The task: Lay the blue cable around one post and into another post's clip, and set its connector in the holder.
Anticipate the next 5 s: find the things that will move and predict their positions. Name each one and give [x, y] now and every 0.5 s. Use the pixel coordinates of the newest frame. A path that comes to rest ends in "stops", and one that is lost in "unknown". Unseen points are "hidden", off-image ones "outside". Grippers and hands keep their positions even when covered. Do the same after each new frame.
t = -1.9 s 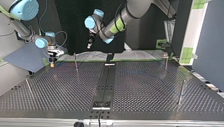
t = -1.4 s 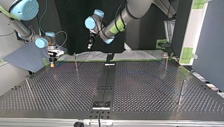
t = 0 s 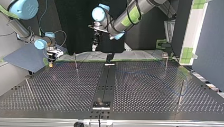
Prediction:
robot's left gripper: [93, 49] [96, 49] [104, 54] [115, 59] [121, 52] [122, 41] [125, 33] [129, 25] [134, 16] stops
robot's right gripper: [52, 64] [53, 64] [55, 65] [56, 66] [57, 66] [58, 66] [55, 64] [53, 66] [49, 67] [44, 65] [49, 58]

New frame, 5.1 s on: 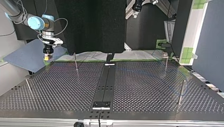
blue cable with connector: [133, 71] [130, 72] [127, 71] [126, 68] [125, 68] [123, 66] stops
robot's right gripper: [48, 58] [41, 59] [31, 63] [31, 63] [27, 67] [24, 69] [26, 71] [29, 74] stops

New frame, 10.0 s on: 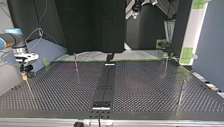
robot's right gripper: [29, 76] [29, 75] [30, 74] [31, 72] [31, 73] [30, 73] [27, 73] [27, 74] stops

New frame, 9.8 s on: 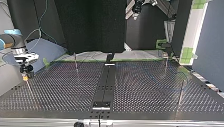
robot's right gripper: [29, 76] [28, 76] [28, 76] [28, 76] [34, 73] [38, 72] [37, 71] [31, 71] [26, 72] [30, 73] [28, 74]

